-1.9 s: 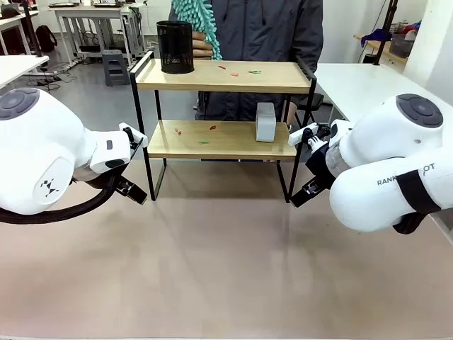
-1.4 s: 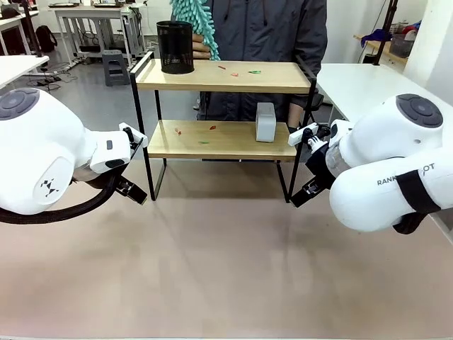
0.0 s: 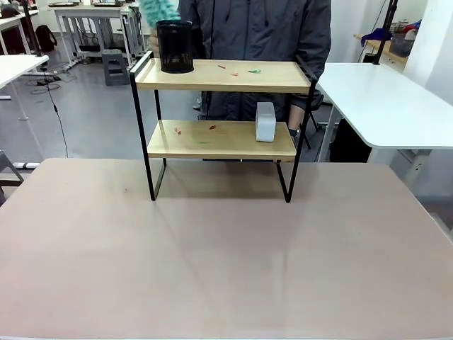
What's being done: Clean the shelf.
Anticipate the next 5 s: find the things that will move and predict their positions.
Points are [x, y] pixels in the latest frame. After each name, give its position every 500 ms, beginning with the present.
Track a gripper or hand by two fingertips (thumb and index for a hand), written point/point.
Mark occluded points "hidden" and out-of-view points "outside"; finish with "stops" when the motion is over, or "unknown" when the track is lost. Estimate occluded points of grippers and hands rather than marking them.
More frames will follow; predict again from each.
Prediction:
turquoise microfiber duster: [157, 8] [97, 67] [103, 89] [101, 86] [102, 86] [102, 87] [102, 86] [96, 84] [57, 62] [18, 113] [11, 180]
hand on the left: [167, 28]/[154, 30] [136, 79]/[127, 88] [136, 93]/[127, 104] [134, 91]/[126, 103] [135, 92]/[127, 104] [136, 93]/[127, 105] [135, 92]/[126, 104] [142, 102]/[135, 113] [174, 142]/[170, 152] [177, 147]/[177, 160] [176, 149]/[177, 160]
hand on the right: [287, 152]/[290, 161] [287, 152]/[290, 161] [287, 151]/[289, 161] [287, 151]/[289, 161] [287, 151]/[289, 161] [287, 151]/[289, 161] [287, 151]/[289, 161] [285, 151]/[286, 161] [275, 149]/[273, 161] [269, 147]/[264, 161] [266, 147]/[260, 161]
robot's left gripper: outside outside outside [33, 37]/[35, 78] [69, 58]/[67, 97] [75, 71]/[74, 95] [79, 77]/[78, 94] [83, 87]/[83, 92] [39, 68]/[40, 74] outside outside

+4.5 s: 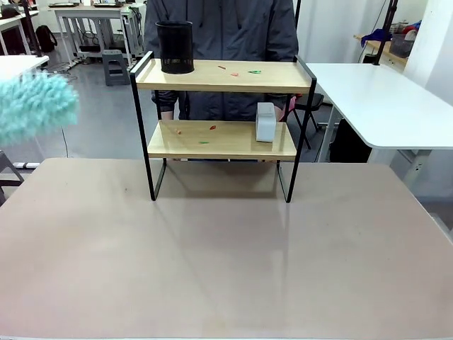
turquoise microfiber duster: [18, 113] [11, 180] [10, 166] [10, 166] [10, 166] [13, 58] [51, 11] [60, 17] [89, 21] [141, 39] [170, 54]
black mesh pen holder: [176, 47] [176, 47] [176, 47] [176, 44] [202, 1] [202, 7] [207, 5] [234, 2] [248, 1] [251, 3] [252, 3]
hand on the left: [177, 147]/[177, 160] [176, 149]/[177, 160] [125, 45]/[103, 47] [195, 42]/[157, 25] [210, 2]/[205, 1] [211, 6]/[199, 1] [215, 6]/[210, 6] [239, 3]/[237, 2] [251, 2]/[252, 1] [254, 3]/[256, 4] [256, 4]/[257, 5]
hand on the right: [269, 147]/[264, 161] [266, 147]/[260, 161] [265, 147]/[260, 161] [263, 144]/[260, 157] [263, 144]/[260, 157] [265, 146]/[261, 160] [269, 147]/[266, 161] [285, 151]/[286, 161] [291, 152]/[293, 163] stops
robot's left gripper: outside outside outside outside outside outside outside outside [53, 21]/[49, 24] [134, 49]/[129, 51] [151, 72]/[146, 73]

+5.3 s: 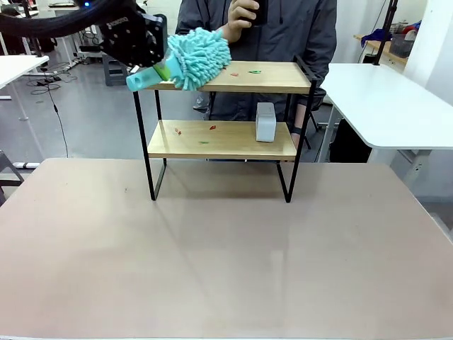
turquoise microfiber duster: [184, 62] [213, 68] [199, 69] [141, 43] [89, 30] [22, 84] [27, 118] [23, 105] [23, 107] [20, 109] [25, 120]
black mesh pen holder: [253, 4] [253, 5] [253, 6] [253, 6] [252, 6] [247, 7] [218, 24] [190, 47] stops
white rounded box: [265, 123] [265, 123] [265, 123] [265, 123] [265, 123] [265, 123] [265, 123] [265, 123] [261, 111] [244, 64] [220, 6]
thin red scrap: [222, 68] hidden hidden [255, 220] stops
pink scrap: [234, 74] [264, 85] [277, 137] [270, 208] stops
green scrap: [255, 72] hidden hidden [258, 222] stops
hand on the left: [256, 4]/[258, 6] [256, 5]/[257, 4] [256, 5]/[257, 2] [256, 5]/[256, 2] [254, 5]/[254, 2] [250, 5]/[248, 2] [231, 23]/[208, 13] [237, 67]/[204, 59] [264, 93]/[249, 102] [237, 57]/[238, 68] [211, 2]/[230, 2]
hand on the right: [290, 153]/[292, 164] [290, 153]/[292, 164] [290, 153]/[292, 164] [290, 153]/[292, 164] [290, 153]/[292, 164] [290, 153]/[292, 164] [290, 153]/[292, 164] [290, 153]/[291, 163] [289, 152]/[290, 163] [284, 150]/[284, 162] [276, 149]/[273, 161]
robot's left gripper: [170, 78]/[165, 79] [199, 83]/[194, 84] [159, 86]/[157, 87] outside/[5, 28] outside outside outside outside outside outside outside

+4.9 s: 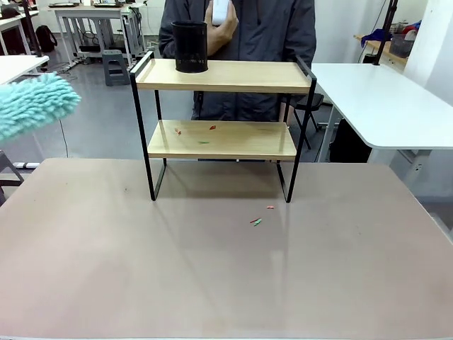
turquoise microfiber duster: [16, 113] [61, 147] [106, 180] [105, 182] [123, 155] [142, 135] [149, 131] [151, 130] [154, 133] [162, 137] [189, 140]
white rounded box: [221, 6] [216, 8] [210, 11] [216, 11] [234, 6] [246, 3] [250, 2] [252, 3] stops
hand on the left: [212, 1]/[231, 1] [206, 6]/[225, 5] [201, 11]/[220, 8] [207, 10]/[227, 7] [223, 4]/[244, 2] [235, 0]/[257, 0] [240, 0]/[261, 0] [242, 0]/[263, 0] [244, 0]/[264, 1] stops
hand on the right: [277, 149]/[273, 161] [274, 149]/[270, 161] [270, 149]/[267, 161] [272, 149]/[268, 161] [282, 150]/[281, 162] [289, 152]/[290, 163] stops
robot's left gripper: outside outside [34, 214]/[35, 214] [30, 218]/[30, 218] [83, 184]/[80, 184] [120, 162]/[116, 163] [133, 158]/[128, 158] [140, 152]/[135, 152] [141, 159]/[137, 160] [148, 163]/[144, 163] [177, 167]/[173, 167]

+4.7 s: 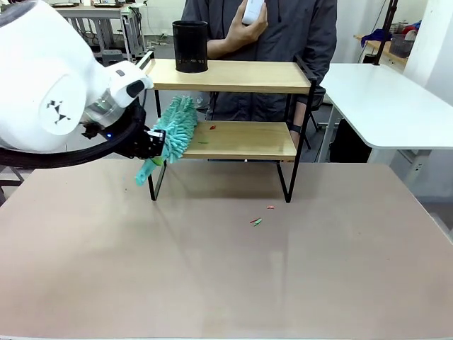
turquoise microfiber duster: [170, 138] [202, 141] [207, 161] [157, 159] [95, 131] [8, 43] [9, 110] [4, 86] [3, 45] hidden hidden
white rounded box: [254, 5] [255, 6] [257, 6] [258, 7] [258, 7] [258, 8] [257, 25] [256, 94] [265, 118] [271, 123] [271, 123]
red scrap: [212, 127] hidden [258, 157] [256, 193] [256, 222] stops
thin green scrap: [204, 142] hidden hidden hidden [239, 213] stops
hand on the left: [246, 1]/[265, 3] [246, 1]/[265, 4] [248, 1]/[267, 6] [249, 1]/[268, 7] [250, 1]/[269, 8] [250, 2]/[268, 9] [249, 18]/[262, 27] [252, 84]/[246, 96] [256, 99]/[251, 108] [249, 106]/[242, 115] [227, 127]/[222, 135]
robot's left gripper: [159, 163]/[154, 163] [188, 168]/[184, 168] [178, 190]/[174, 189] [88, 219]/[90, 218] outside outside outside outside outside outside outside

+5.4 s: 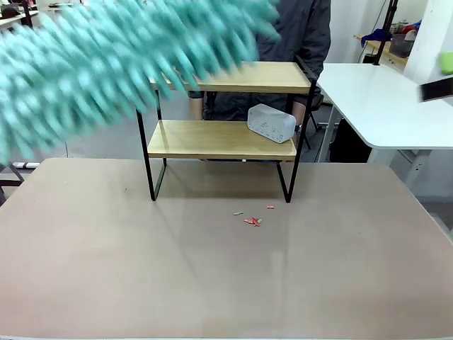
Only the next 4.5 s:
turquoise microfiber duster: [96, 72] [134, 107] [173, 142] [183, 153] [185, 155] [200, 145] [237, 119] [290, 117] [347, 122] [393, 126]
hand on the right: [290, 152]/[292, 163] outside outside outside outside outside outside outside outside [316, 157]/[319, 162]
robot's left gripper: outside [14, 182]/[23, 188] [54, 161]/[60, 167] [69, 158]/[74, 164] [62, 161]/[68, 166] [58, 157]/[70, 168] [12, 107]/[54, 137] outside outside/[28, 74] [3, 44]/[35, 78]
robot's right gripper: [424, 91]/[444, 57] [309, 96]/[314, 58] [265, 143]/[255, 104] [278, 167]/[273, 140] [274, 162]/[273, 156] [275, 162]/[274, 156] [298, 141]/[298, 134] outside outside [411, 145]/[412, 138]

